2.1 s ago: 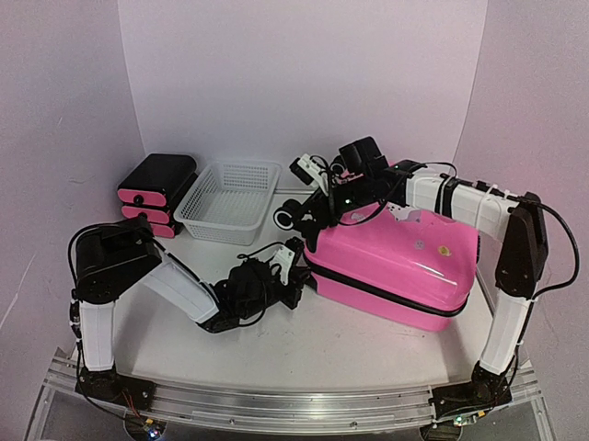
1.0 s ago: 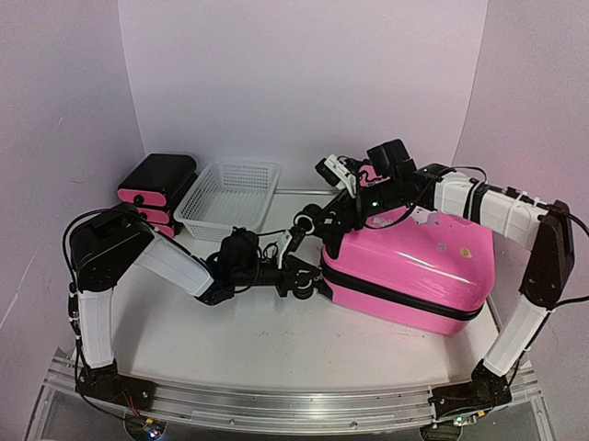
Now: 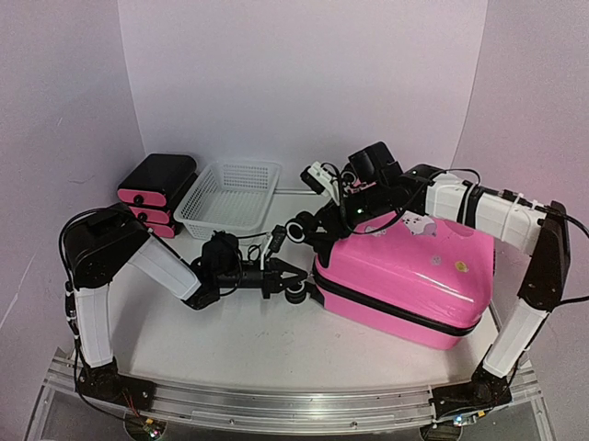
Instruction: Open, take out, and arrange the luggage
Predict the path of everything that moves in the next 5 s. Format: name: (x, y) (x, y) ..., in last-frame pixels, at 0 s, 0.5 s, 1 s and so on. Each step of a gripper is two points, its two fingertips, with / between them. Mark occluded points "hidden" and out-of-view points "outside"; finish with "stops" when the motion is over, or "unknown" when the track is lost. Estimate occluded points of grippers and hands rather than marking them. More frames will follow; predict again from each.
pink suitcase: (405, 257) (405, 257) (405, 257) (405, 258) (409, 260) (413, 261) (417, 262) (423, 264) (430, 266) (426, 263) (419, 258)
robot's left gripper: (305, 273)/(305, 273) (307, 267)/(307, 267) (305, 266)/(305, 267) (305, 269)/(305, 269) (310, 276)/(310, 276) (315, 285)/(315, 285) (326, 279)/(326, 280) (330, 237)/(330, 237) (334, 214)/(334, 214) (336, 212)/(338, 212) (292, 203)/(304, 201)
robot's right gripper: (305, 234)/(313, 226) (299, 237)/(317, 223) (294, 226)/(307, 219) (298, 227)/(307, 220) (304, 235)/(311, 226) (310, 251)/(314, 241) (318, 264)/(320, 253) (325, 278)/(326, 265) (341, 298)/(338, 284) (347, 302)/(345, 288) (323, 267)/(330, 257)

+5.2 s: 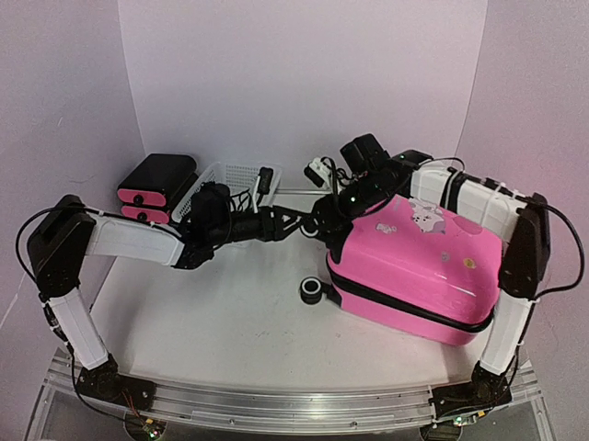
pink suitcase: (416, 255) (410, 246) (410, 246) (410, 246) (404, 251) (404, 255) (400, 256) (399, 256) (400, 256) (408, 258) (415, 260)
robot's left gripper: (295, 215)/(306, 216) (292, 278)/(306, 291) (309, 283)/(323, 296) (309, 288)/(323, 300) (300, 277)/(314, 280) (310, 260)/(324, 257) (301, 243)/(316, 240) (293, 237)/(299, 226) (306, 283)/(309, 264) (317, 275)/(318, 255) (342, 245)/(337, 227)
robot's right gripper: (310, 225)/(322, 220) (299, 186)/(325, 184) (413, 197)/(446, 198) (452, 181)/(479, 194) (450, 184)/(473, 201) (450, 202)/(475, 221) (452, 229)/(483, 243) (449, 217)/(481, 227) (441, 210)/(471, 222) (440, 209)/(469, 223) (410, 221)/(442, 217)

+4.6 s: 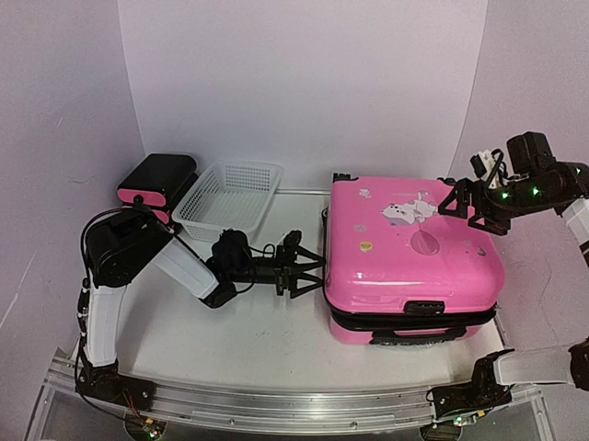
robot's left gripper: (324, 280)/(325, 260) (347, 219)/(338, 202) (307, 245)/(309, 233) (293, 276)/(308, 278) (306, 271)/(324, 272) (317, 276)/(329, 275) (319, 279)/(332, 277) (324, 274)/(340, 273) (342, 256)/(355, 255) (314, 225)/(328, 220) (326, 173)/(337, 162)
robot's right gripper: (440, 209)/(469, 222) (381, 243)/(414, 216) (365, 275)/(391, 235) (371, 293)/(392, 251) (361, 298)/(378, 254) (360, 298)/(377, 254) (360, 297)/(377, 254) (354, 295)/(372, 252) (353, 306)/(356, 297) (365, 267)/(390, 239) (364, 259)/(393, 233)

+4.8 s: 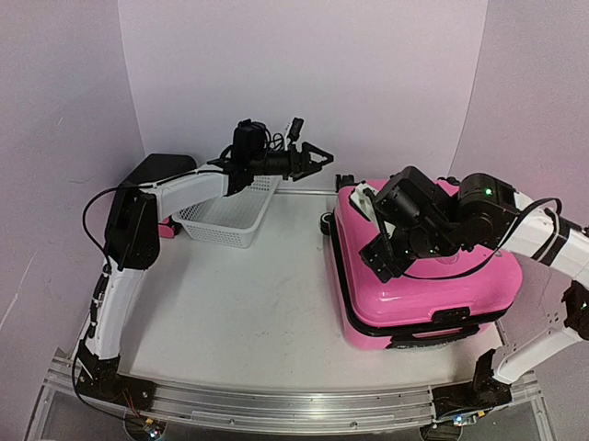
pink suitcase: (421, 263) (421, 263) (421, 263) (421, 263) (421, 263) (422, 263) (427, 262) (436, 261) (436, 261) (428, 261) (401, 262)
robot's left gripper: (321, 168)/(332, 160) (327, 190)/(339, 173) (337, 190)/(344, 175) (318, 195)/(329, 188) (335, 241)/(335, 241) (338, 241)/(338, 241) (345, 239)/(351, 238) (342, 252)/(354, 250) (339, 258)/(356, 257) (349, 257)/(349, 257) (297, 247)/(298, 247)
robot's right gripper: (364, 260)/(393, 233) (365, 258)/(393, 232) (362, 261)/(391, 235) (358, 270)/(391, 238) (359, 267)/(393, 237) (360, 268)/(394, 239) (348, 302)/(372, 271) (363, 310)/(379, 289) (374, 267)/(406, 237) (371, 261)/(404, 227) (363, 275)/(388, 236)

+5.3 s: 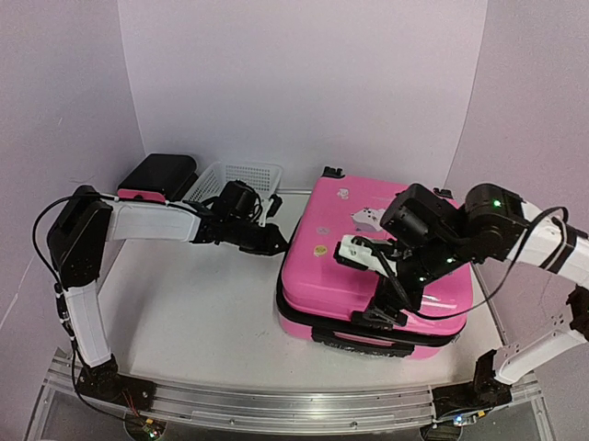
robot's left gripper: (283, 247)/(287, 247) (263, 246)/(279, 247) (244, 256)/(263, 258) (245, 254)/(264, 254) (273, 286)/(290, 273) (285, 285)/(304, 270) (292, 284)/(309, 271) (294, 281)/(310, 269) (296, 280)/(312, 267) (298, 275)/(314, 262) (298, 274)/(313, 261)
robot's right gripper: (366, 315)/(378, 273) (352, 347)/(358, 297) (355, 318)/(354, 276) (358, 333)/(359, 291) (345, 316)/(372, 266) (327, 324)/(348, 276) (327, 327)/(344, 298) (355, 338)/(373, 301) (370, 330)/(381, 284) (380, 335)/(391, 292) (350, 307)/(377, 271)

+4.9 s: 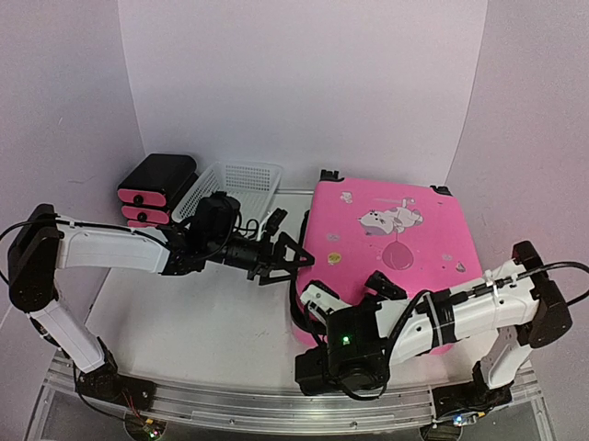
pink suitcase: (387, 264) (387, 264) (387, 264) (387, 264) (384, 261) (381, 258) (379, 255) stops
robot's left gripper: (298, 274)/(314, 261) (296, 273)/(310, 261) (289, 280)/(300, 275) (272, 281)/(286, 277) (297, 272)/(298, 272) (295, 240)/(296, 240) (259, 226)/(277, 224) (242, 246)/(262, 243) (241, 244)/(262, 241) (242, 245)/(262, 241) (247, 247)/(264, 240)
robot's right gripper: (353, 310)/(379, 274) (373, 315)/(396, 272) (384, 315)/(412, 273) (374, 318)/(400, 276) (375, 316)/(401, 274) (362, 308)/(387, 265) (347, 307)/(358, 264) (347, 313)/(352, 271) (348, 311)/(352, 271) (353, 301)/(359, 261) (354, 287)/(370, 245)

